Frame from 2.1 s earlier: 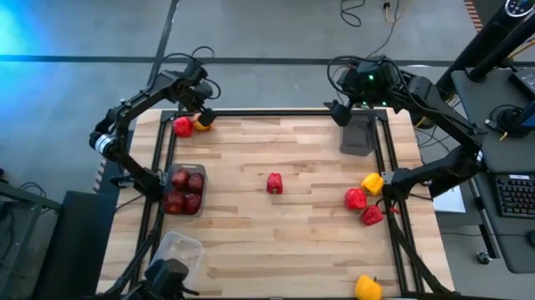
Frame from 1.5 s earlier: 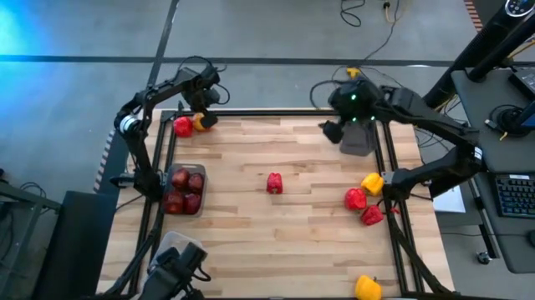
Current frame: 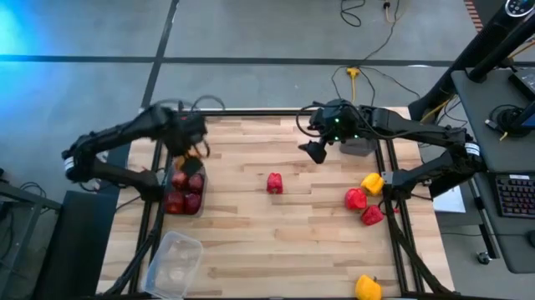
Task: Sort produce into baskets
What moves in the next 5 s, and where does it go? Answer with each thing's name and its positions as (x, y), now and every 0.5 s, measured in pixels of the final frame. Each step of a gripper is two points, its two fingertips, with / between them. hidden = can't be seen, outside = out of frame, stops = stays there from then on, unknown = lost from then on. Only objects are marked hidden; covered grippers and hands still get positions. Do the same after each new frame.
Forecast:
yellow-red apple: (187, 162) (184, 169) (180, 176) (178, 181) stops
small red bell pepper: (274, 183) (274, 183) (274, 183) (274, 183) (274, 183) (274, 183) (275, 183) hidden hidden hidden (350, 124)
robot's left gripper: (181, 153)/(191, 166) (168, 171)/(182, 185) (177, 158)/(189, 172) (194, 153)/(196, 169) (200, 152)/(200, 168) (203, 155)/(203, 171) (202, 154)/(202, 170) (202, 155)/(202, 170) (202, 153)/(203, 167) (203, 149)/(208, 161) (204, 141)/(212, 152)
robot's right gripper: (299, 145)/(307, 128) (299, 164)/(302, 145) (290, 194)/(299, 178) (273, 189)/(290, 180) (266, 171)/(284, 168) (266, 188)/(283, 185) (265, 188)/(278, 185) (283, 172)/(295, 168) (345, 131)/(359, 128) (345, 121)/(361, 120) (343, 129)/(361, 128)

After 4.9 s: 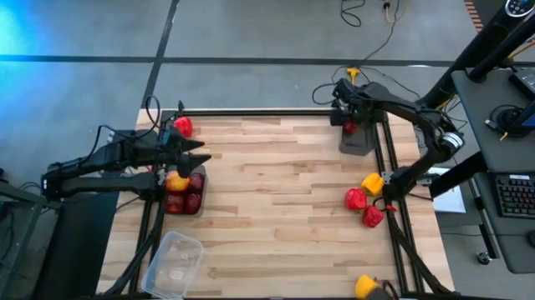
red bell pepper: (355, 199) (355, 199) (355, 199) (351, 200) (336, 198) (337, 155) (357, 126) (360, 123) (364, 126) (364, 132) (361, 135)
robot's left gripper: (205, 144)/(211, 156) (217, 154)/(216, 171) (213, 168)/(211, 186) (212, 168)/(211, 185) (213, 167)/(213, 183) (211, 148)/(215, 163) (196, 137)/(201, 153) (188, 125)/(197, 142) (194, 137)/(198, 155) (200, 147)/(200, 167) (201, 165)/(195, 183)
robot's right gripper: (342, 122)/(360, 121) (338, 176)/(357, 175) (348, 197)/(369, 195) (340, 203)/(360, 201) (325, 203)/(341, 201) (318, 158)/(333, 155) (350, 125)/(365, 123) (351, 123)/(366, 121) (358, 121)/(373, 119) (357, 119)/(375, 117) (332, 131)/(350, 125)

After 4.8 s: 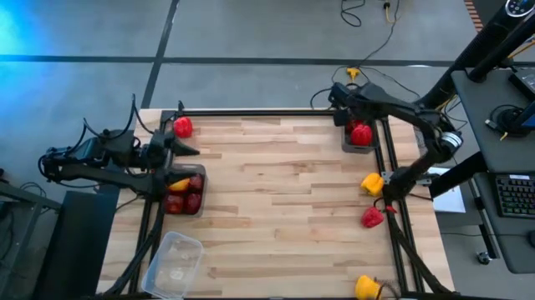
tapered red bell pepper: (372, 217) (372, 217) (372, 217) (372, 216) (372, 211) (368, 198) (359, 150) (355, 133) (355, 137) stops
robot's left gripper: (201, 154)/(198, 173) (204, 170)/(196, 189) (211, 171)/(206, 190) (218, 169)/(218, 186) (227, 169)/(235, 183) (219, 157)/(226, 171) (214, 147)/(222, 163) (221, 153)/(229, 169) (200, 126)/(215, 138) (178, 117)/(197, 120) (177, 118)/(196, 118)
robot's right gripper: (350, 118)/(368, 114) (328, 177)/(345, 168) (358, 225)/(371, 208) (379, 227)/(377, 207) (375, 223)/(366, 205) (366, 214)/(360, 201) (343, 145)/(349, 132) (344, 132)/(358, 123) (342, 133)/(357, 124) (324, 150)/(337, 141) (316, 169)/(329, 158)

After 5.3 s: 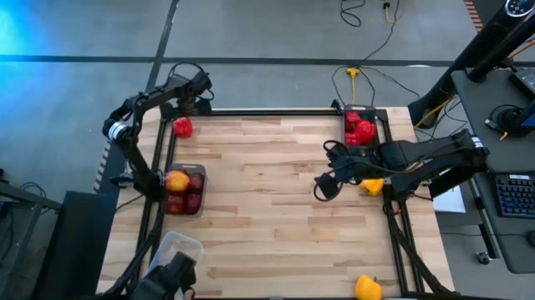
round red bell pepper: (183, 127) (184, 127) (192, 126) (226, 121) (256, 136) (286, 151) (290, 144) (289, 144) (286, 143) (280, 148) (277, 153)
robot's left gripper: (176, 117)/(194, 115) (175, 126)/(193, 126) (181, 127)/(197, 129) (229, 114)/(242, 118) (282, 140)/(293, 146) (286, 146)/(298, 154) (270, 133)/(280, 147) (243, 145)/(251, 159) (237, 161)/(244, 172) (234, 175)/(241, 185) (237, 161)/(245, 172)
robot's right gripper: (315, 177)/(327, 165) (321, 191)/(329, 176) (318, 158)/(330, 143) (325, 171)/(336, 155) (336, 208)/(346, 192) (329, 195)/(343, 182) (302, 157)/(321, 159) (288, 138)/(302, 150) (283, 127)/(293, 143) (275, 130)/(288, 143) (279, 138)/(296, 133)

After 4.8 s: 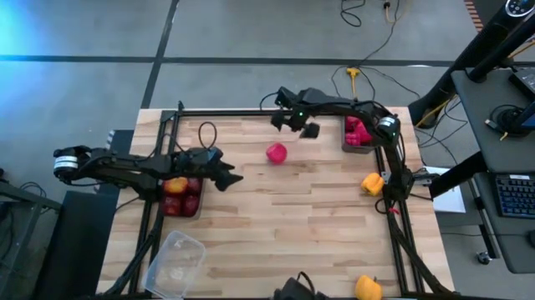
round red bell pepper: (277, 153) (278, 152) (278, 152) (290, 143) (338, 113) (357, 114) stops
robot's left gripper: (235, 168)/(243, 178) (238, 156)/(247, 168) (237, 153)/(246, 166) (233, 155)/(242, 167) (232, 151)/(243, 163) (239, 142)/(250, 156) (243, 136)/(252, 154) (248, 146)/(252, 166) (252, 157)/(253, 178) (253, 168)/(254, 188) (244, 181)/(246, 203)
robot's right gripper: (279, 131)/(296, 137) (270, 140)/(289, 140) (269, 148)/(287, 152) (273, 149)/(288, 149) (337, 114)/(352, 109) (349, 120)/(366, 116) (352, 122)/(370, 115) (341, 138)/(361, 132) (351, 180)/(368, 168) (364, 191)/(377, 177) (363, 192)/(373, 180)

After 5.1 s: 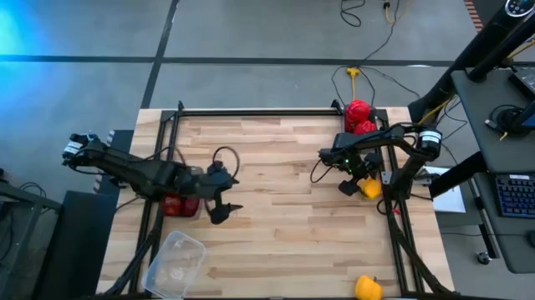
yellow bell pepper: (369, 187) (298, 187) (248, 199) (247, 205) (252, 212) (258, 212) (257, 212) (250, 211) (233, 213) (204, 234) (187, 246)
robot's left gripper: (240, 183)/(243, 206) (222, 189)/(223, 211) (227, 196)/(227, 218) (230, 184)/(235, 206) (235, 201)/(239, 224) (244, 205)/(249, 228) (259, 201)/(260, 224) (258, 202)/(258, 219) (241, 203)/(243, 219) (209, 221)/(213, 239) (184, 243)/(195, 257)
robot's right gripper: (361, 192)/(371, 181) (292, 187)/(301, 180) (248, 195)/(253, 193) (246, 200)/(252, 200) (251, 207)/(257, 205) (256, 207)/(263, 207) (255, 207)/(262, 206) (250, 207)/(257, 206) (272, 213)/(281, 201) (290, 224)/(293, 205) (302, 246)/(301, 225)

